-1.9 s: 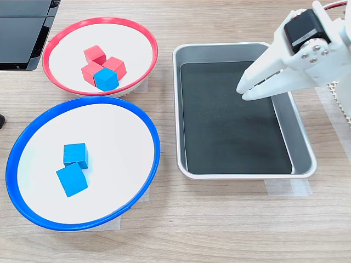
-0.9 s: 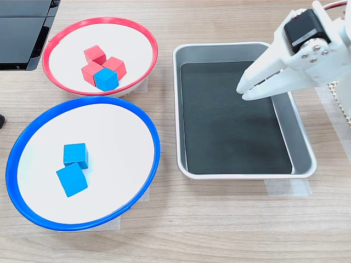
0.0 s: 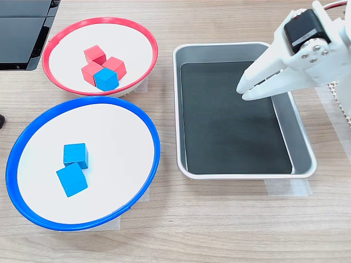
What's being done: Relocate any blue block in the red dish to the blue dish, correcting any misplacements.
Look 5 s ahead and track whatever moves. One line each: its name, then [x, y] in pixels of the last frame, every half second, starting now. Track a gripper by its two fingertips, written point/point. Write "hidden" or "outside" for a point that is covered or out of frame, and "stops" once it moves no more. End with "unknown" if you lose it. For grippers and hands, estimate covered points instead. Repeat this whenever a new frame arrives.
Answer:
gripper: [247, 96]/[247, 96] [247, 96]/[247, 96] [246, 91]/[246, 91] [192, 21]/[192, 21] [124, 19]/[124, 19] [133, 50]/[132, 50] [123, 66]/[110, 71] [119, 77]/[103, 84] [121, 83]/[106, 89] [120, 84]/[105, 90] [113, 79]/[98, 85]

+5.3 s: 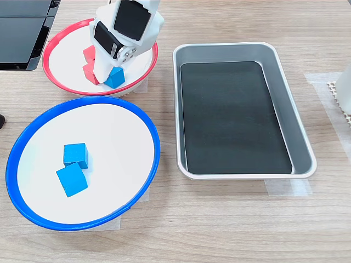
blue block: [113, 77] [110, 78] [96, 62] [98, 82] [113, 124] [114, 148] [104, 154] [100, 162] [99, 164] stops
gripper: [117, 80]/[109, 83] [115, 81]/[114, 81] [93, 50]/[93, 50] [100, 95]/[99, 95] [137, 141]/[136, 141] [127, 160]/[126, 160] [114, 164]/[113, 164] [120, 164]/[95, 156] [105, 120]/[88, 116] [144, 40]/[143, 40] [231, 71]/[231, 71]

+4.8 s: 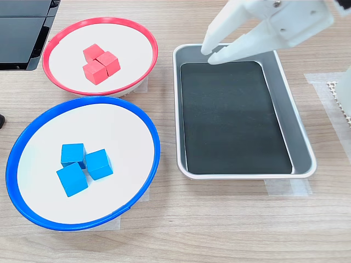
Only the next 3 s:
gripper: [210, 59]/[210, 59] [247, 84]/[247, 83] [247, 93]/[247, 93] stops

